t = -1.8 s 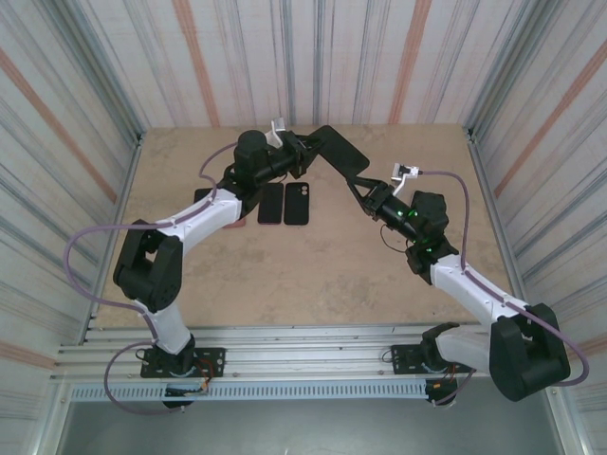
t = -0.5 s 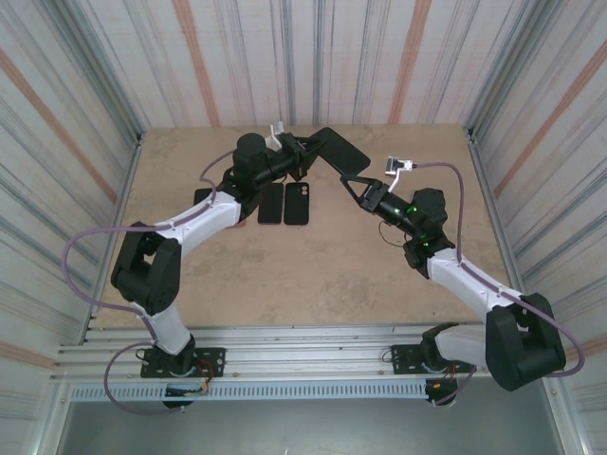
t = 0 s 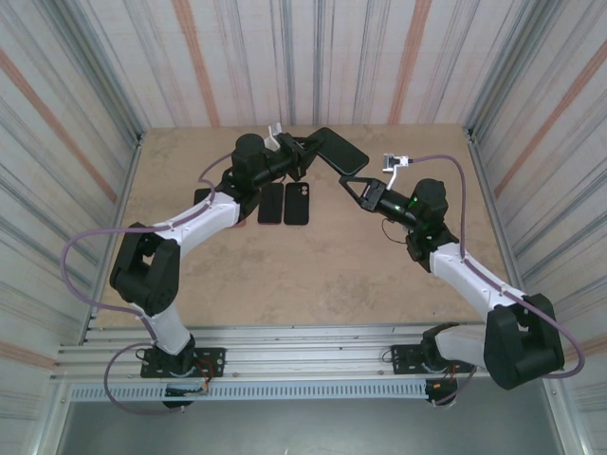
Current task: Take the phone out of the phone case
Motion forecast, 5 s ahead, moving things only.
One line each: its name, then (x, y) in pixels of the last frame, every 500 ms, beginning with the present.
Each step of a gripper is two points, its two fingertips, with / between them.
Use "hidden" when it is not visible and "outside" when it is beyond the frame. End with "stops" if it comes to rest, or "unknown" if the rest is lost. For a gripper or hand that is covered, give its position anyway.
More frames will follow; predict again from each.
black phone with teal edge: (339, 152) (331, 149) (322, 149) (309, 161) (306, 172) (305, 173) (303, 173) (304, 174) (308, 175) (313, 174) (321, 166)
black phone case: (339, 152) (331, 149) (322, 149) (309, 161) (306, 172) (305, 173) (303, 173) (304, 174) (308, 175) (313, 174) (321, 166)
robot's left gripper: (323, 143)/(323, 140) (321, 140)/(321, 138) (312, 132)/(312, 130) (304, 142)/(304, 142) (303, 153)/(302, 154) (302, 157)/(302, 158) (302, 155)/(302, 155) (303, 154)/(302, 155) (304, 150)/(304, 151) (311, 153)/(311, 154) (315, 145)/(315, 144)
robot's right gripper: (341, 180)/(342, 180) (339, 181)/(340, 182) (341, 183)/(346, 185) (339, 199)/(344, 190) (320, 213)/(321, 205) (315, 221)/(315, 216) (313, 216)/(313, 213) (317, 212)/(317, 209) (317, 205)/(317, 202) (317, 196)/(318, 191) (324, 187)/(326, 187)

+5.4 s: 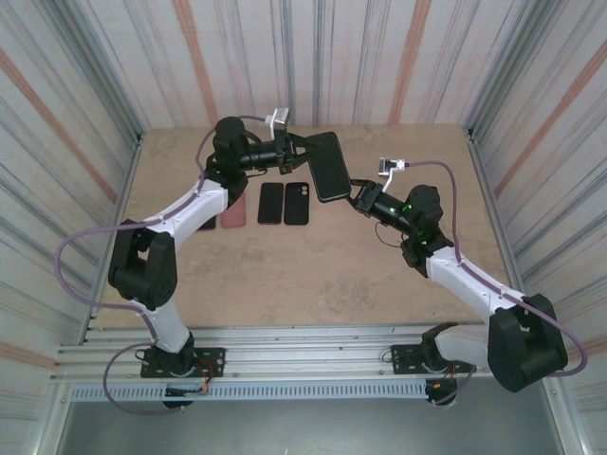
black phone with teal edge: (328, 167) (331, 164) (333, 162) (334, 160) (333, 157) (334, 155) (333, 155) (331, 153) (333, 152) (334, 150) (329, 154)
black phone case: (328, 167) (331, 165) (333, 163) (334, 161) (333, 158) (334, 156) (333, 156) (332, 155) (333, 155) (334, 154) (329, 161)
robot's left gripper: (322, 148)/(322, 147) (321, 152)/(323, 141) (317, 165)/(322, 148) (323, 186)/(327, 166) (324, 183)/(327, 167) (325, 194)/(327, 175) (328, 179)/(328, 164) (330, 177)/(329, 163) (329, 168)/(328, 155) (329, 158)/(329, 155) (328, 165)/(328, 162)
robot's right gripper: (335, 182)/(335, 182) (336, 177)/(336, 178) (339, 173)/(339, 174) (339, 167)/(339, 168) (338, 164)/(338, 165) (339, 163)/(339, 164) (337, 164)/(337, 165) (337, 162)/(337, 162) (336, 162)/(336, 163) (339, 159)/(339, 160) (340, 171)/(340, 172)

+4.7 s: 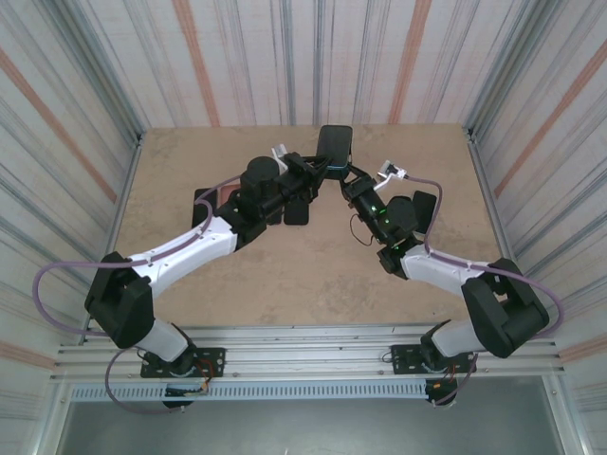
black phone with teal edge: (334, 149) (326, 158) (319, 159) (319, 165) (319, 171) (321, 179) (333, 192) (336, 195) (333, 197) (332, 200) (333, 202)
black phone case: (334, 154) (326, 165) (319, 167) (340, 164) (361, 162) (377, 165) (375, 182) (371, 187) (365, 191) (362, 193) (362, 197)
robot's left gripper: (329, 159)/(329, 156) (321, 170)/(321, 168) (316, 171)/(316, 169) (319, 172)/(318, 169) (310, 175)/(310, 173) (318, 190)/(319, 188) (331, 200)/(332, 198) (335, 205)/(336, 204) (332, 205)/(333, 203) (328, 217)/(332, 204) (325, 223)/(331, 207)
robot's right gripper: (338, 161)/(338, 162) (333, 176)/(333, 177) (324, 176)/(324, 177) (322, 175)/(322, 175) (355, 170)/(356, 170) (385, 174)/(385, 175) (382, 189)/(382, 190) (377, 194)/(377, 195) (371, 197)/(372, 197) (369, 199)/(369, 200) (369, 202)/(369, 202)

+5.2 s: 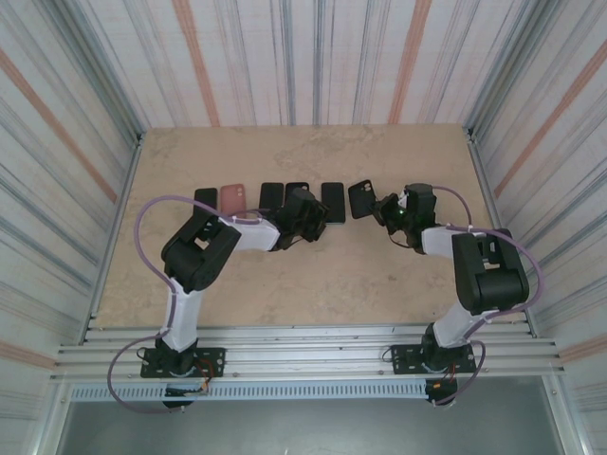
robot's left gripper: (324, 224)/(331, 208) (322, 222)/(329, 206) (323, 222)/(331, 205) (324, 213)/(333, 196) (325, 208)/(334, 191) (324, 208)/(334, 192) (325, 201)/(339, 182) (330, 199)/(343, 179) (331, 196)/(343, 175) (331, 195)/(342, 175) (327, 194)/(338, 174)
robot's right gripper: (368, 204)/(369, 205) (365, 207)/(366, 208) (363, 205)/(367, 210) (363, 206)/(371, 212) (357, 207)/(369, 211) (360, 210)/(377, 215) (398, 194)/(428, 203) (408, 205)/(438, 214) (406, 206)/(433, 217) stops

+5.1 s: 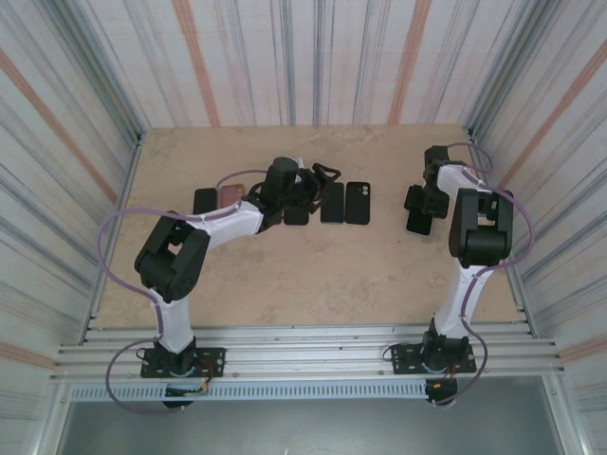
phone in light blue case: (421, 213) (412, 212) (383, 200) (371, 198) (366, 198) (366, 190) (363, 172) (360, 155) (362, 147) stops
robot's left gripper: (327, 194)/(338, 174) (329, 193)/(340, 175) (344, 176)/(356, 166) (355, 176)/(364, 171) (359, 180)/(361, 179) (351, 171)/(353, 169) (342, 151)/(343, 148) (341, 140)/(341, 137) stops
robot's right gripper: (409, 209)/(431, 215) (399, 208)/(422, 212) (370, 197)/(391, 195) (357, 199)/(377, 195) (354, 198)/(374, 194) (364, 186)/(388, 185) (368, 188)/(376, 196) (369, 175)/(369, 179) (365, 169)/(365, 171) (366, 164)/(366, 166) (365, 164)/(365, 166)

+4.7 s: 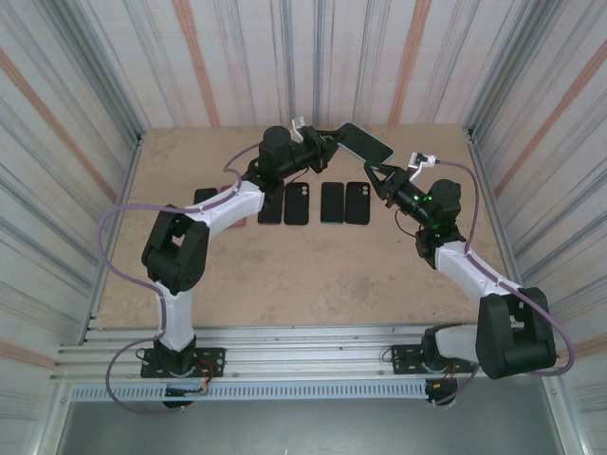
phone in light blue case: (363, 145) (363, 145) (364, 145) (359, 145) (342, 149) (325, 160) (321, 164) (318, 167) (317, 167) (317, 166) (318, 161)
robot's left gripper: (343, 136)/(343, 133) (343, 137)/(343, 134) (344, 136)/(343, 133) (342, 136)/(342, 133) (328, 130)/(328, 128) (317, 139)/(317, 139) (313, 145)/(313, 146) (312, 146)/(311, 147) (311, 147)/(311, 148) (313, 145)/(312, 146) (313, 140)/(312, 141)
robot's right gripper: (366, 164)/(366, 166) (365, 164)/(365, 166) (365, 168)/(366, 168) (365, 169)/(367, 170) (363, 177)/(370, 178) (344, 195)/(349, 190) (329, 206)/(331, 201) (329, 205)/(329, 203) (331, 205)/(332, 202) (333, 201)/(334, 199) (335, 195)/(336, 192)

